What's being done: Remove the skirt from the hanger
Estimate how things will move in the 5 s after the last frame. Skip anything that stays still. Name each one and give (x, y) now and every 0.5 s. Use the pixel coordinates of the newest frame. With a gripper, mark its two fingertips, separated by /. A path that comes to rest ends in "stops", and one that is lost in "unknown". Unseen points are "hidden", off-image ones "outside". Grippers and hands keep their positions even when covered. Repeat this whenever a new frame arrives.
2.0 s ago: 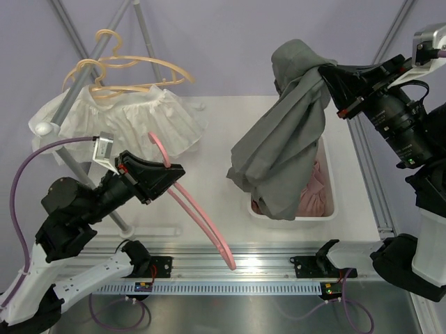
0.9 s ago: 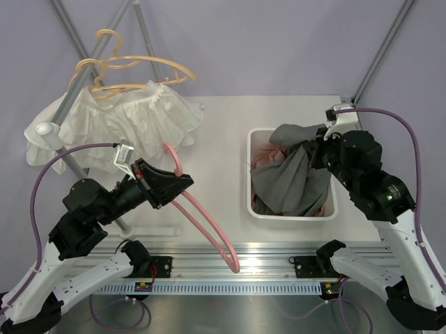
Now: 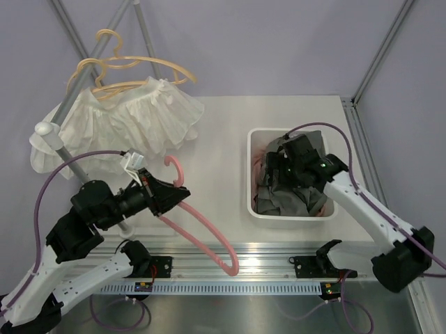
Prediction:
pink hanger: (192, 216) (203, 201) (203, 197) (202, 194) (216, 152) (188, 137) (151, 131) (113, 126) (103, 130) (95, 134) (85, 139)
robot's left gripper: (188, 189)/(190, 190) (199, 173)/(203, 174) (200, 170)/(203, 171) (192, 166)/(210, 171) (161, 161)/(176, 175) (178, 185)/(194, 193) (189, 205)/(205, 208) (190, 206)/(204, 209) (189, 206)/(204, 210) (187, 210)/(202, 213) (187, 210)/(203, 214)
robot's right gripper: (265, 182)/(289, 184) (263, 192)/(275, 184) (259, 225)/(264, 215) (249, 217)/(249, 217) (263, 188)/(264, 188) (263, 150)/(263, 150) (226, 160)/(226, 159) (190, 146)/(190, 145) (171, 153)/(172, 153) (161, 160)/(162, 160) (154, 147)/(167, 126)

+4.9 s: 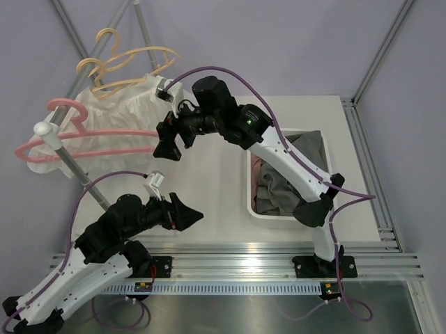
white ruffled skirt: (110, 127) (111, 128) (107, 127) (109, 127) (112, 128) (107, 128) (108, 130) (108, 129) (103, 128) (110, 128) (125, 129)
robot's left gripper: (187, 210)/(202, 214) (188, 211)/(202, 215) (190, 217)/(205, 220) (194, 219)/(208, 222) stops
robot's right gripper: (155, 154)/(166, 132) (168, 91)/(183, 75) (161, 112)/(170, 92) (160, 108)/(171, 87) (165, 97)/(177, 77) (163, 107)/(171, 87) (171, 128)/(175, 112) (175, 104)/(185, 81) (164, 109)/(171, 88) (160, 117)/(168, 96) (162, 105)/(170, 79)

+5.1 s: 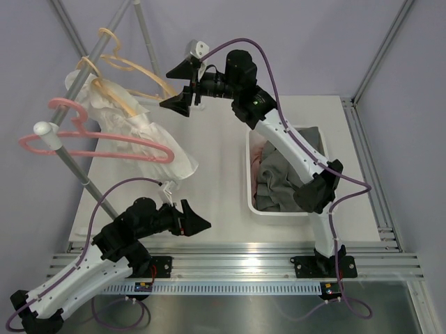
white ruffled skirt: (128, 129) (119, 126) (121, 128) (120, 130) (119, 129) (120, 132) (122, 129) (116, 123) (99, 123) (101, 121) (119, 126)
beige hanger: (108, 95) (104, 95) (104, 95) (102, 95) (102, 95) (103, 96) (104, 95) (102, 94) (93, 102) (97, 96) (117, 103)
robot's left gripper: (196, 222)/(210, 224) (197, 222)/(210, 224) (197, 222)/(211, 224) (197, 222)/(211, 224) (197, 223)/(211, 224) (197, 223)/(210, 225) (196, 224)/(209, 226) (195, 225)/(208, 227) (195, 225)/(208, 227) (203, 220)/(211, 224) (201, 212)/(206, 220)
robot's right gripper: (160, 104)/(166, 77) (141, 126)/(146, 101) (131, 134)/(139, 111) (124, 144)/(133, 121) (122, 151)/(130, 128) (120, 149)/(129, 124) (111, 146)/(121, 121) (116, 143)/(125, 125) (122, 132)/(124, 126) (125, 130)/(128, 125) (140, 132)/(143, 128)

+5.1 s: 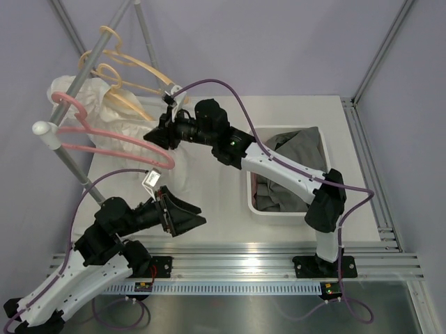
pink hanger: (102, 139) (92, 133) (94, 133) (84, 131) (92, 133) (81, 130) (92, 133) (82, 131) (91, 130) (89, 132) (94, 135)
white ruffled skirt: (122, 127) (165, 148) (225, 191) (230, 213) (230, 214) (228, 212) (229, 212) (230, 209) (228, 208) (229, 204) (248, 196)
beige hanger: (120, 104) (162, 120) (215, 155) (220, 179) (219, 181) (217, 179) (215, 177) (210, 172) (208, 170) (209, 165) (217, 162)
robot's left gripper: (201, 210)/(206, 218) (208, 190)/(213, 202) (217, 161)/(229, 174) (213, 149)/(230, 160) (216, 146)/(232, 154) (221, 145)/(230, 148) (223, 147)/(226, 148) (217, 137)/(220, 138) (214, 138)/(217, 139) (206, 132)/(209, 133) (202, 123)/(205, 124)
robot's right gripper: (145, 136)/(148, 131) (182, 149)/(186, 145) (238, 188)/(241, 185) (244, 205)/(247, 201) (243, 208)/(246, 205) (242, 206)/(244, 203) (238, 208)/(248, 198) (258, 213)/(272, 197) (270, 218)/(278, 210) (283, 215)/(283, 215) (316, 214)/(316, 214)

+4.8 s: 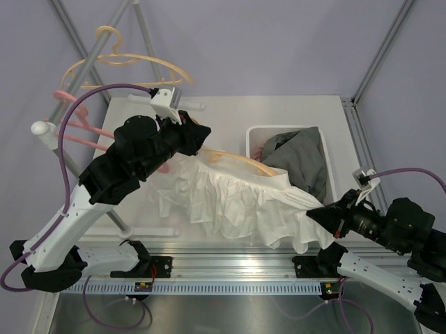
white ruffled skirt: (237, 199) (272, 189) (252, 196) (258, 163) (304, 103) (283, 135) (281, 156) (285, 159) (279, 167) (278, 173) (285, 171)
beige hanger: (215, 160) (222, 167) (202, 177) (198, 169) (204, 164) (199, 167) (200, 167) (202, 170) (202, 171) (201, 172) (205, 168)
robot's left gripper: (204, 127)/(207, 127) (199, 123)/(201, 123) (207, 124)/(208, 125) (174, 130)/(175, 131) (177, 138)/(178, 138) (173, 141)/(174, 141) (173, 142)/(174, 143) (177, 144)/(178, 145) (180, 146)/(180, 147) (175, 148)/(176, 148) (189, 141)/(190, 141)
robot's right gripper: (308, 211)/(308, 211) (322, 218)/(322, 218) (271, 193)/(271, 193) (275, 111)/(275, 111) (318, 42)/(318, 42) (295, 83)/(295, 83) (312, 125)/(312, 125) (337, 128)/(337, 128) (291, 148)/(291, 148) (265, 173)/(269, 173) (268, 154)/(291, 157)

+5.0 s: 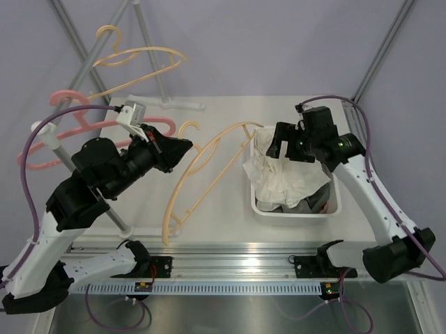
beige hanger: (206, 168) (206, 162) (206, 161) (205, 164) (201, 165) (201, 166) (200, 161) (199, 162) (221, 160) (232, 134) (198, 95)
robot's left gripper: (189, 141)/(190, 141) (192, 134)/(193, 134) (192, 132)/(193, 132) (195, 134)/(196, 133) (191, 136)/(192, 136) (193, 137)/(194, 137) (192, 137)/(194, 137) (176, 137)/(203, 134) (175, 140)/(198, 143) (184, 170)/(203, 180) (185, 189)/(202, 197)
robot's right gripper: (268, 154)/(292, 157) (257, 161)/(270, 158) (199, 191)/(220, 175) (182, 204)/(209, 184) (178, 215)/(206, 193) (170, 217)/(197, 197) (186, 205)/(194, 200) (195, 200)/(200, 197) (229, 200)/(234, 197) (244, 162)/(249, 159) (225, 120)/(229, 116)

